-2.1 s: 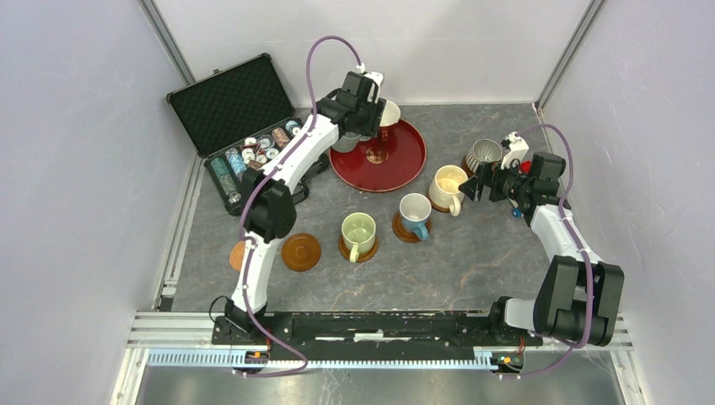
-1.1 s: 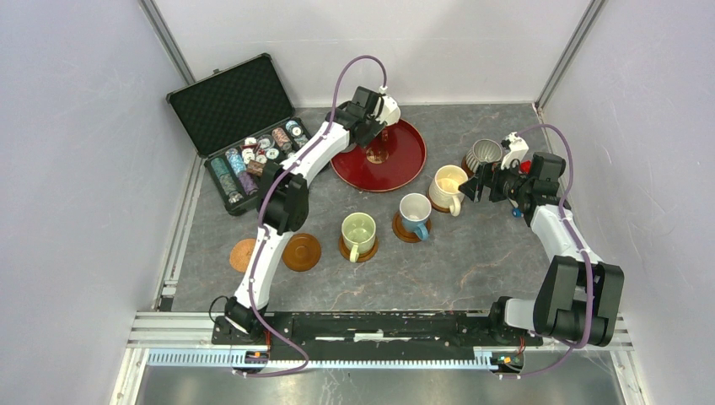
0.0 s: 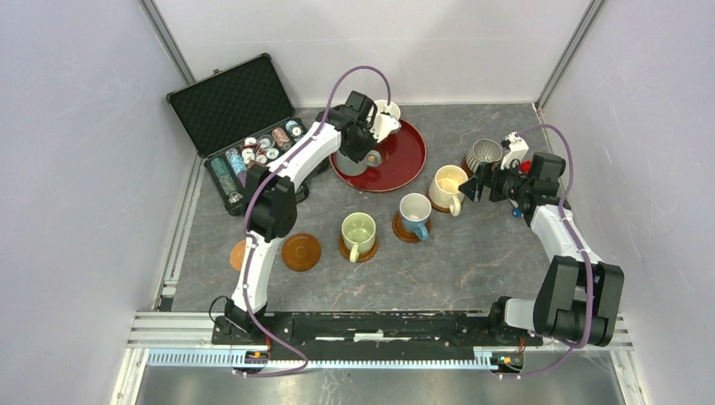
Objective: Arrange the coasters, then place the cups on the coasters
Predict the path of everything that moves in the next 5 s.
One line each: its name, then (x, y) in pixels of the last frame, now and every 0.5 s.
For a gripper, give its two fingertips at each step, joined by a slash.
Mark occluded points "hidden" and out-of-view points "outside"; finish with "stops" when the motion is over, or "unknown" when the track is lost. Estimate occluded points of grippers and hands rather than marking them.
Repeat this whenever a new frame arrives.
robot's left gripper: (362, 157)/(362, 158) (351, 129)/(364, 143) (359, 142)/(389, 144) (357, 156)/(385, 148) (355, 158)/(382, 149) (356, 152)/(374, 150) (355, 149)/(368, 157) (335, 123)/(362, 138) (342, 159)/(372, 156) (348, 172)/(375, 164) (351, 169)/(364, 166)

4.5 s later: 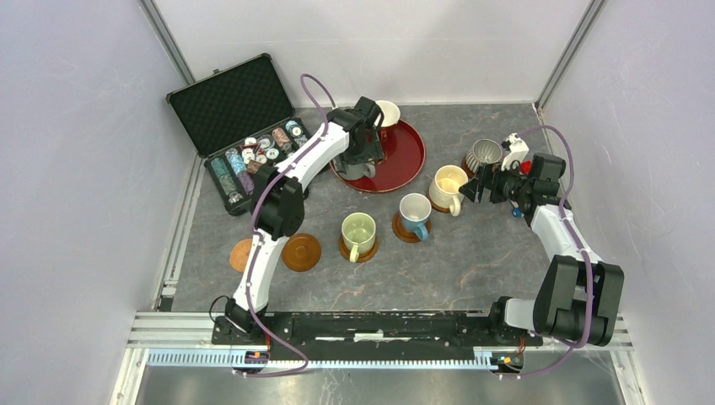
grey mug: (352, 162) (353, 158) (353, 156) (352, 154) (327, 158) (298, 211) (294, 235) stops
robot's left gripper: (348, 172)/(375, 164) (351, 169)/(365, 166) (347, 168)/(361, 167) (348, 166)/(354, 167) (313, 162)/(319, 163) (283, 234)/(289, 235) (282, 243)/(287, 243) (284, 249)/(290, 249) (285, 247)/(291, 247) (281, 247)/(301, 246) (281, 248)/(299, 248)

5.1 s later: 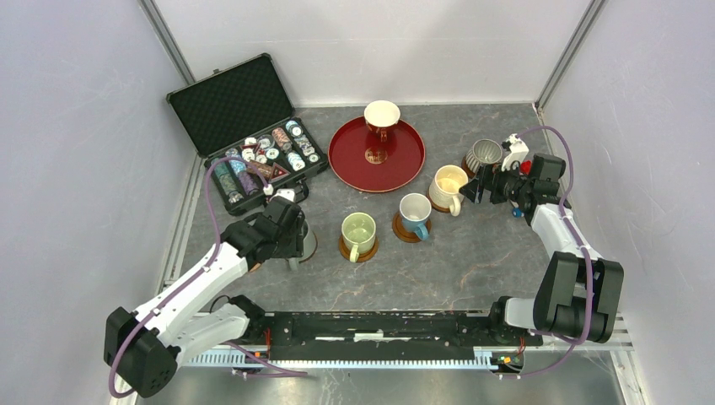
red mug with white interior: (382, 120) (382, 120) (382, 120) (382, 120) hidden (381, 121) (369, 133) (363, 141) (363, 140) (363, 139) (337, 139)
robot's left gripper: (282, 248)/(300, 247) (284, 217)/(316, 220) (339, 138)/(369, 147) (367, 130)/(394, 137) (373, 132)/(392, 135) (372, 139)/(376, 140) (354, 158)/(359, 159) (351, 158)/(364, 162) (346, 161)/(359, 165) (355, 160)/(359, 160) (341, 153)/(345, 153)

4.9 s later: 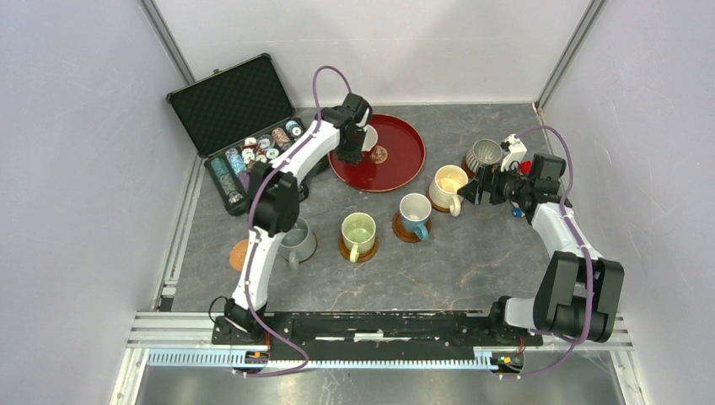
red mug with white interior: (361, 142) (271, 131) (246, 213) (239, 231) (243, 201) (237, 229) (242, 242) (242, 245) stops
robot's left gripper: (350, 162)/(354, 163) (280, 146)/(285, 145) (251, 242)/(255, 240) (248, 257)/(252, 254) (237, 228)/(242, 228) (219, 253)/(222, 253) (229, 269)/(233, 270) (227, 269)/(230, 270) (227, 270)/(232, 271) (216, 265)/(239, 275) (197, 249)/(212, 256)

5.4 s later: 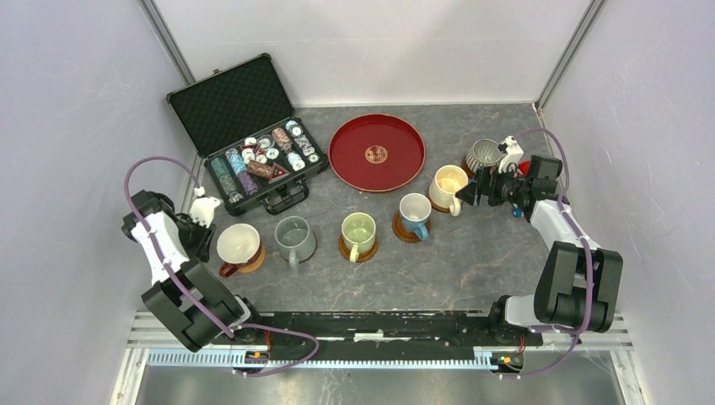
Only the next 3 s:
robot's left gripper: (200, 255)/(208, 259) (208, 260)/(216, 264) (209, 266)/(225, 273) (210, 267)/(231, 275) (206, 265)/(230, 273) (163, 212)/(194, 219) (215, 159)/(244, 172)
robot's right gripper: (457, 193)/(477, 189) (457, 193)/(478, 189) (457, 193)/(478, 189) (457, 193)/(478, 189) (457, 193)/(478, 189) (458, 192)/(479, 187) (468, 166)/(491, 157)

